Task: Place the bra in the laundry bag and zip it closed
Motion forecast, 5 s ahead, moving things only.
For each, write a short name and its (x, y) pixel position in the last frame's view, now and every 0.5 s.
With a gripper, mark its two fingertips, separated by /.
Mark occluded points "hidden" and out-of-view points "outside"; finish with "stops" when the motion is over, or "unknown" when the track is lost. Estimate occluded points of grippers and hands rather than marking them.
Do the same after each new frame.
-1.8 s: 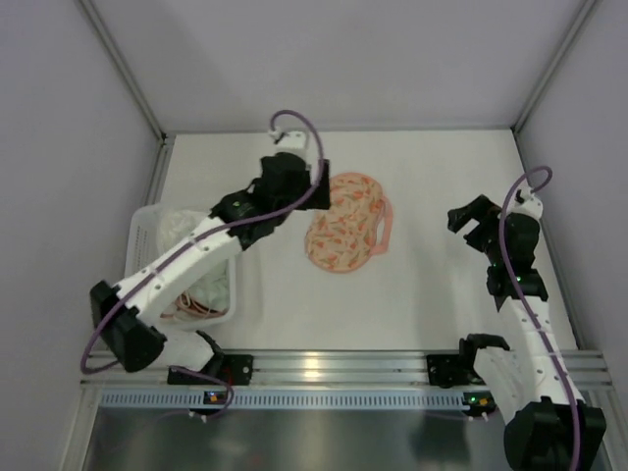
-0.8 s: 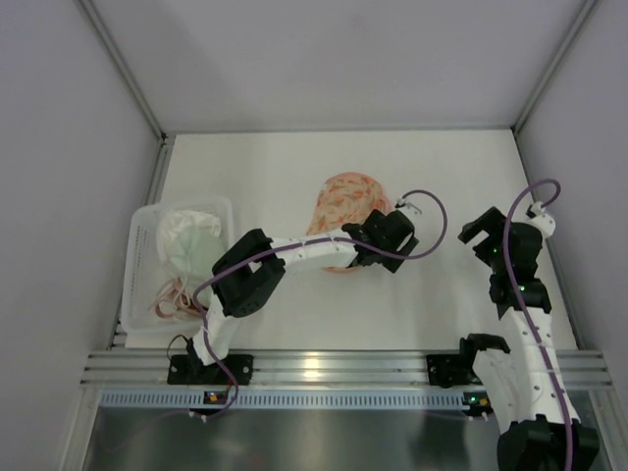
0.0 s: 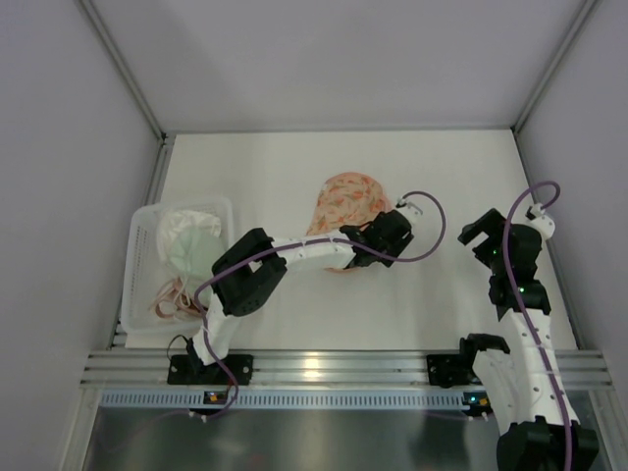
pink floral mesh laundry bag: (347, 223) (347, 223) (355, 223) (340, 221) (327, 222) (327, 224) (327, 224) (324, 224) (324, 235) (327, 244) (328, 245)
robot's left gripper: (378, 241)/(393, 252) (386, 249)/(386, 249) (384, 233)/(384, 233) (284, 188)/(284, 188) (263, 233)/(274, 226) (289, 201)/(313, 196) (302, 238)/(325, 237) (296, 251)/(316, 249) (289, 261)/(309, 261) (301, 251)/(326, 255) (185, 219)/(218, 199)
robot's right gripper: (467, 227)/(494, 248) (467, 227)/(494, 248) (467, 227)/(494, 248) (443, 220)/(470, 233) (410, 225)/(438, 232) (385, 204)/(393, 205) (364, 226)/(364, 226) (372, 230)/(372, 230) (387, 245)/(387, 245) (394, 231)/(397, 232) (368, 227)/(389, 222)

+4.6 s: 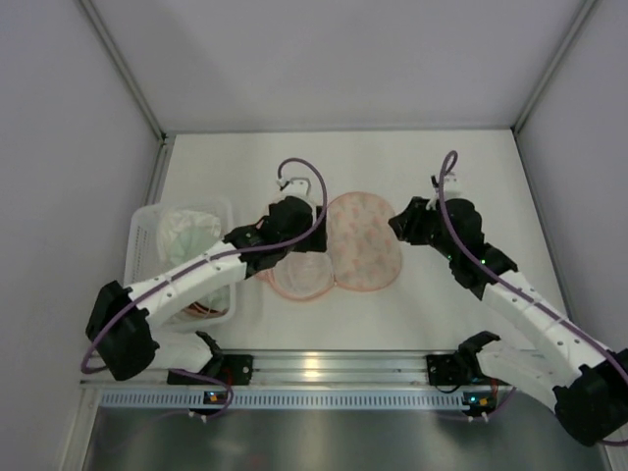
mint green bra: (201, 267) (201, 267) (201, 267) (201, 267) (202, 268) (214, 245) (235, 206) (307, 197) (327, 210) (321, 218) (318, 221)
robot's left gripper: (295, 233)/(325, 235) (169, 233)/(199, 210) (165, 263)/(186, 237) (177, 256)/(191, 239) (186, 249)/(186, 248) (185, 205)/(185, 205) (205, 154)/(205, 154) (314, 160)/(314, 160) (337, 167)/(337, 167) (316, 188)/(316, 188) (306, 201)/(306, 201)
robot's right gripper: (390, 220)/(401, 220) (360, 233)/(381, 227) (355, 237)/(377, 230) (358, 236)/(381, 229) (359, 234)/(382, 228) (367, 230)/(392, 227) (353, 214)/(377, 210) (370, 201)/(396, 195) (362, 213)/(390, 203) (353, 219)/(378, 219) (348, 215)/(356, 240)

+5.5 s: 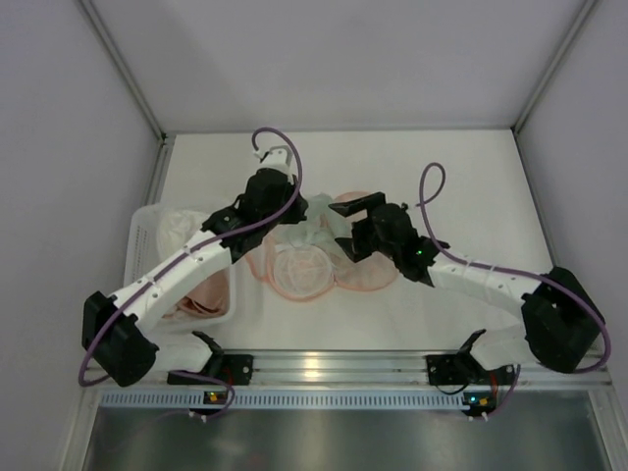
mint green bra: (316, 224) (315, 227) (324, 229) (337, 211) (336, 202) (342, 210) (350, 221) (355, 229) (356, 231) (358, 233) (360, 237)
robot's left gripper: (306, 203)/(306, 203) (302, 212)/(302, 212) (315, 221)/(315, 221) (337, 226)/(337, 226) (356, 229)/(357, 230) (345, 230)/(375, 248) (309, 215)/(339, 216) (324, 215)/(351, 217) (331, 221)/(357, 223) (342, 227)/(360, 226) (352, 239)/(361, 235)
robot's right gripper: (332, 206)/(337, 238) (328, 194)/(337, 225) (340, 203)/(346, 215) (338, 168)/(338, 168) (326, 176)/(326, 176) (342, 187)/(342, 187) (345, 191)/(360, 193) (358, 214)/(375, 216) (360, 226)/(378, 228) (363, 230)/(379, 232) (369, 229)/(386, 232)

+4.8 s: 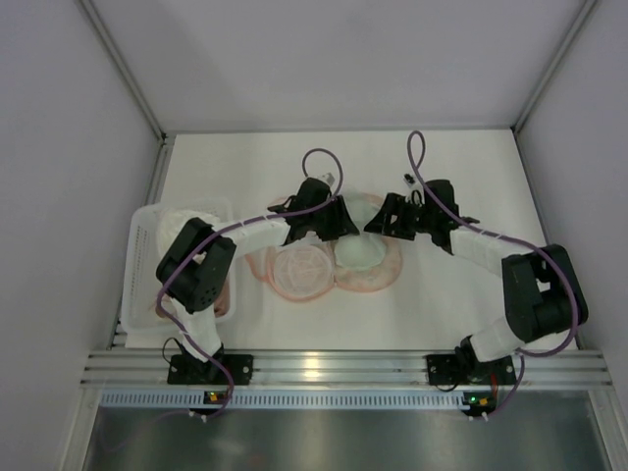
mint green bra: (359, 235) (361, 240) (361, 245) (361, 251) (360, 249) stops
robot's left gripper: (348, 235)/(359, 232) (356, 240)/(363, 235) (348, 255)/(360, 249) (334, 233)/(361, 232) (325, 221)/(345, 220) (338, 220)/(354, 219) (332, 207)/(348, 207) (319, 197)/(334, 196) (322, 200)/(336, 199) stops
robot's right gripper: (366, 228)/(382, 232) (372, 232)/(390, 236) (378, 231)/(397, 236) (372, 225)/(391, 231) (370, 225)/(386, 232) (372, 222)/(379, 225) (372, 205)/(382, 209) (371, 209)/(385, 211) (375, 227)/(388, 230) (378, 213)/(387, 214) (382, 216)/(382, 216)

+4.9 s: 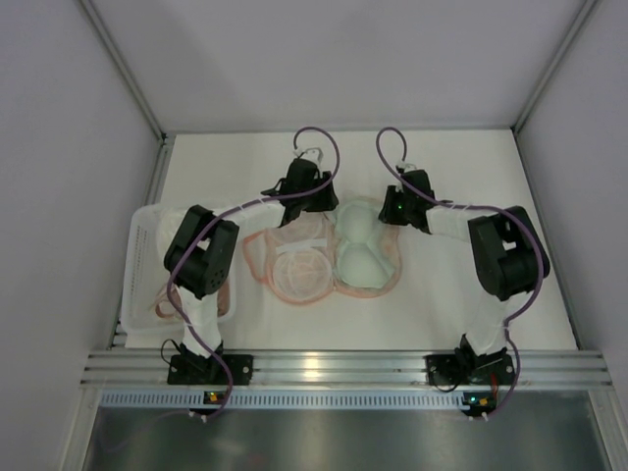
robot's left gripper: (324, 201)/(338, 201) (324, 201)/(339, 201) (333, 201)/(347, 201) (324, 204)/(338, 202) (332, 209)/(344, 209) (320, 206)/(333, 205) (337, 230)/(349, 230) (336, 214)/(347, 213) (338, 215)/(349, 214) (346, 215)/(349, 215) (342, 220)/(342, 220)
robot's right gripper: (380, 217)/(383, 217) (377, 214)/(377, 214) (370, 212)/(370, 212) (369, 222)/(369, 222) (367, 228)/(367, 228) (383, 218)/(383, 218) (384, 220)/(384, 220) (384, 220)/(384, 220) (383, 223)/(383, 223) (382, 223)/(382, 223) (378, 209)/(391, 208)

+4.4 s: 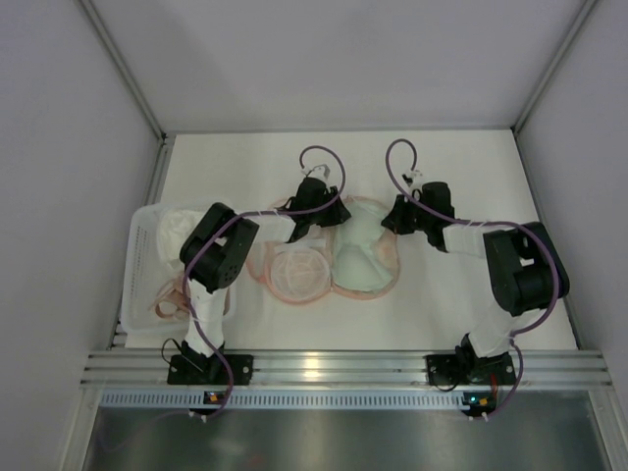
mint green bra: (359, 247) (358, 251) (356, 254) (355, 257) (353, 255) (351, 253) (349, 254) (349, 256) (351, 264) stops
robot's left gripper: (343, 216)/(350, 214) (343, 219)/(343, 219) (339, 221)/(339, 221) (337, 222)/(337, 222) (336, 220)/(336, 220) (333, 221)/(333, 221) (331, 219)/(331, 219) (335, 219)/(335, 219) (340, 229)/(340, 229) (332, 230)/(342, 232) (291, 203)/(315, 201)
robot's right gripper: (382, 222)/(382, 222) (378, 216)/(388, 216) (359, 185)/(373, 180) (342, 203)/(353, 197) (345, 200)/(350, 197) (357, 201)/(357, 201) (368, 217)/(368, 217) (377, 234)/(377, 234) (379, 238)/(379, 238) (380, 228)/(385, 228) (355, 203)/(361, 202)

